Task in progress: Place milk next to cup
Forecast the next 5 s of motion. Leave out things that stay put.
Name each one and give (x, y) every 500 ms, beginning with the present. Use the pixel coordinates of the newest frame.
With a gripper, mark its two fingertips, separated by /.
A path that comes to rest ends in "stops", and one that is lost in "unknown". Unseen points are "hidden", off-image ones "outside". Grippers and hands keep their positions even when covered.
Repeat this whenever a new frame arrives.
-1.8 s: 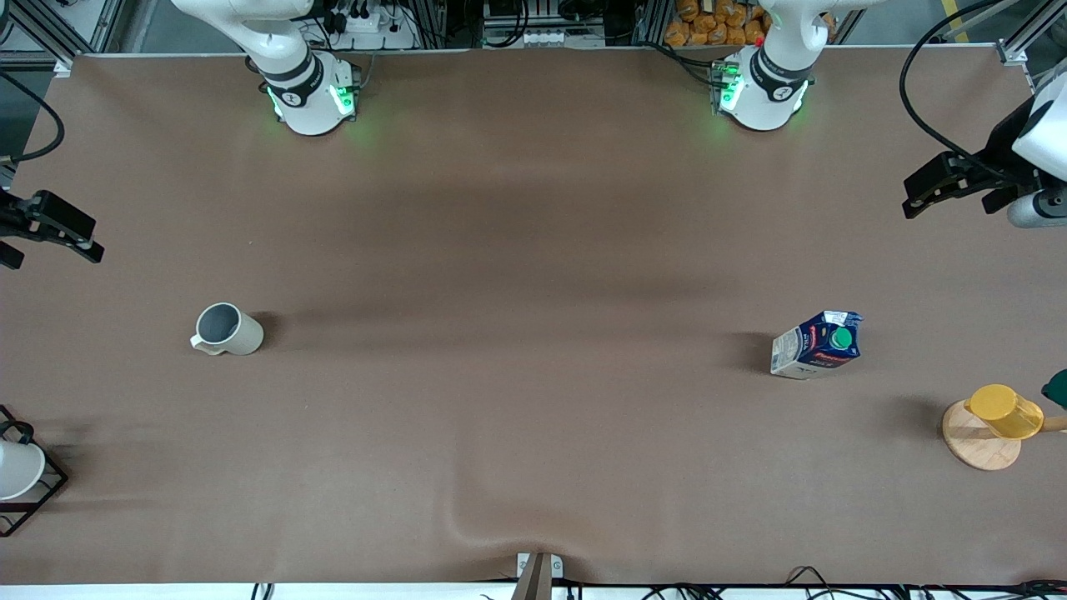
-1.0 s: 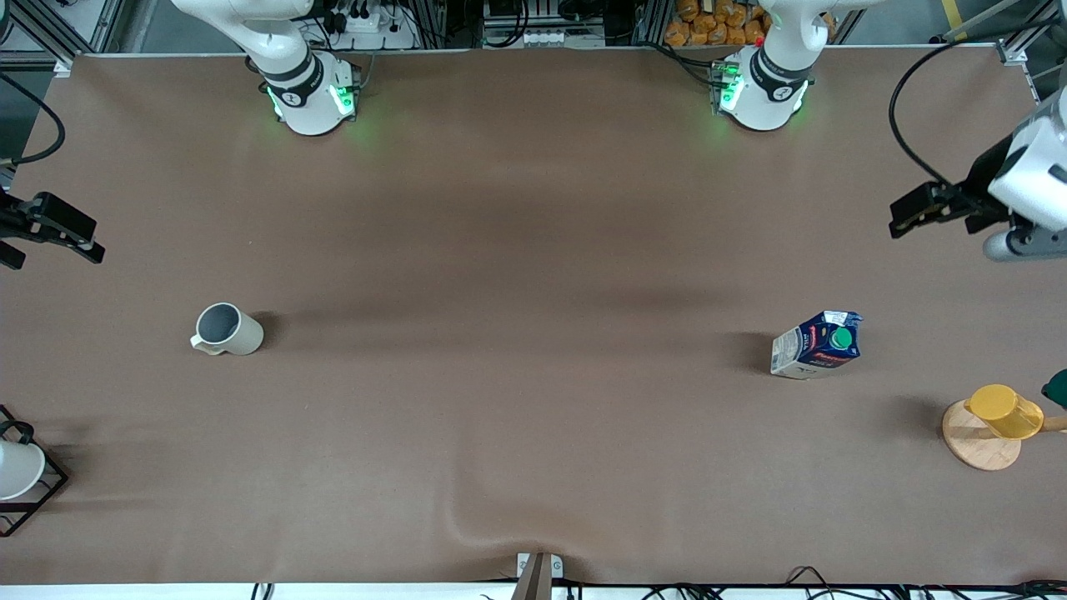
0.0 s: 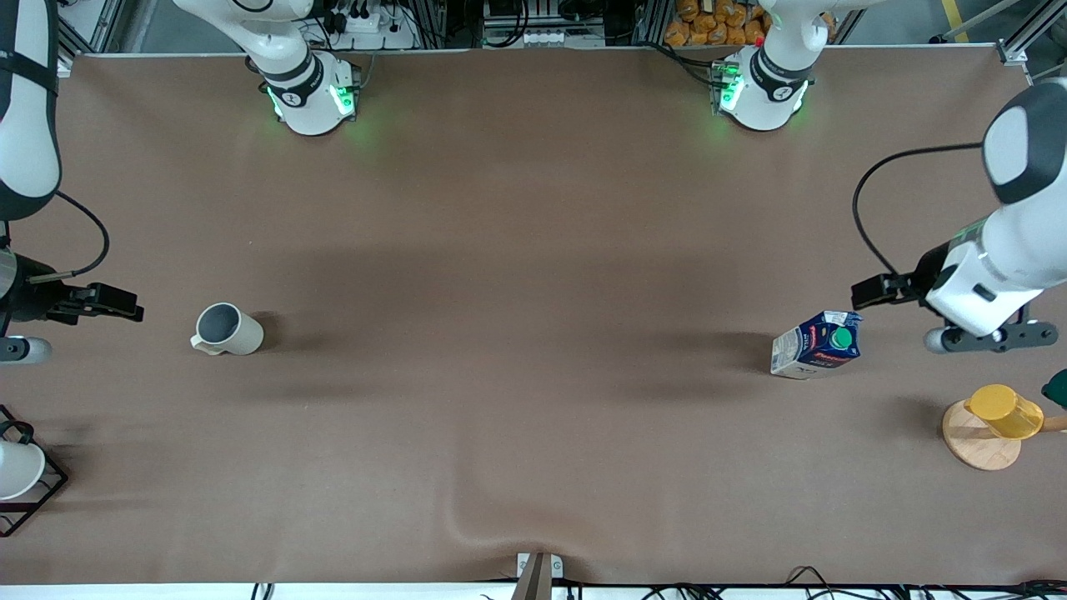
grey mug: (228, 330) (228, 330) (228, 330) (228, 330) (229, 329) (233, 325) (257, 320) (314, 312) (411, 311) (494, 324) (524, 333)
robot's left gripper: (856, 305)/(916, 301) (845, 318)/(900, 312) (838, 324)/(894, 320) (825, 328)/(880, 326) (820, 328)/(875, 327) (816, 329)/(869, 328) (815, 329)/(866, 329) (817, 333)/(854, 332) stops
robot's right gripper: (78, 318)/(138, 315) (110, 321)/(165, 318) (124, 324)/(172, 319) (148, 325)/(192, 320) (170, 323)/(205, 319) (202, 319)/(204, 318) (211, 312)/(212, 312) (275, 302)/(276, 303) (396, 292)/(397, 292) (490, 300)/(491, 302) (514, 314)/(515, 316)

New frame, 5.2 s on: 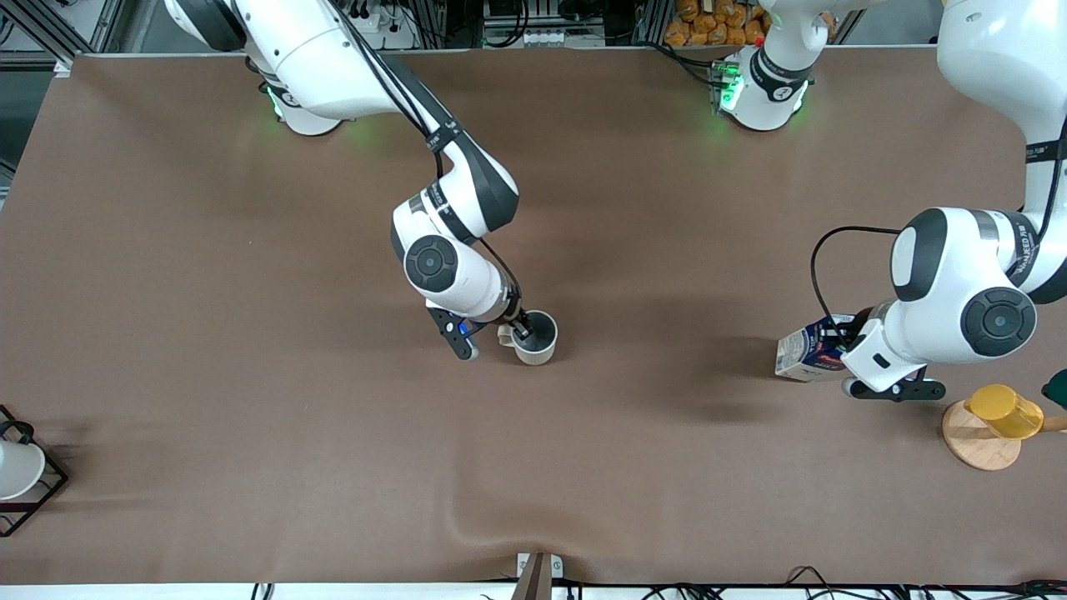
blue and white milk carton: (819, 350) (783, 339) (734, 324) (681, 304) (629, 279) (590, 263) (564, 264) (546, 266) stops
robot's left gripper: (824, 336)/(850, 336) (792, 323)/(818, 326) (745, 307)/(772, 311) (678, 282)/(705, 284) (622, 255)/(649, 254) (577, 242)/(603, 240) (550, 246)/(576, 245) (535, 250)/(560, 250) (533, 260)/(559, 258) (519, 261)/(567, 257) (568, 269)/(626, 258)
robot's right gripper: (522, 316)/(523, 317) (522, 313)/(527, 320) (493, 289)/(520, 325) (349, 278)/(386, 320) (225, 304)/(278, 330) (114, 313)/(172, 325) (71, 282)/(133, 291) (98, 268)/(156, 274) (66, 266)/(131, 269) (54, 259)/(119, 263) (51, 251)/(116, 253)

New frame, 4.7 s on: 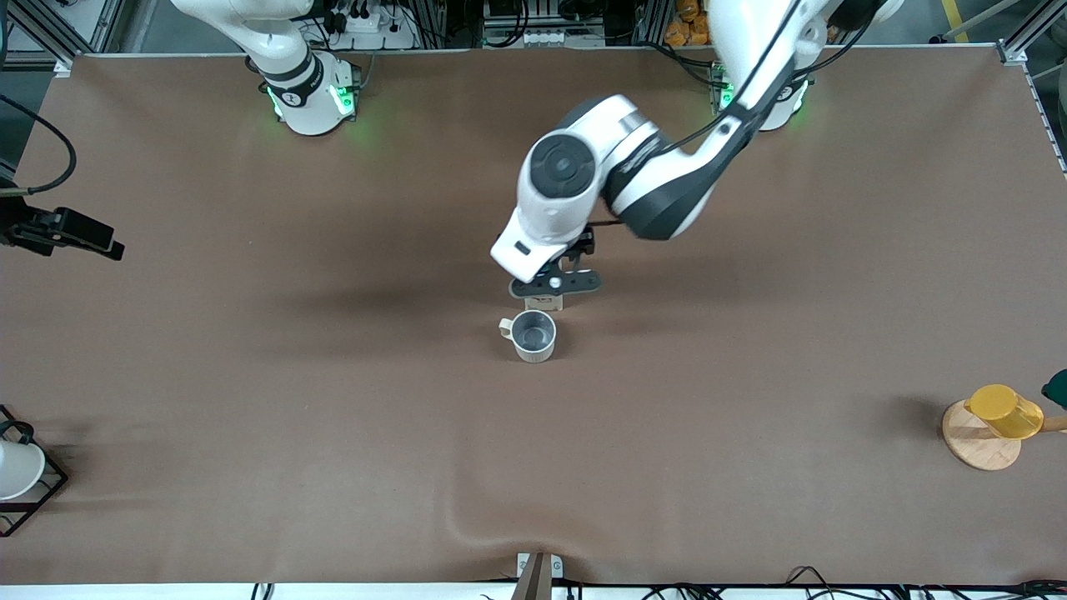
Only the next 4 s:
robot's left gripper: (517, 260)/(568, 255) (624, 275)/(684, 259) (819, 265)/(886, 249) (876, 258)/(944, 241) (905, 210)/(981, 197) (926, 197)/(1002, 184) (928, 183)/(1008, 176) (948, 172)/(1028, 166) (951, 169)/(1031, 161)

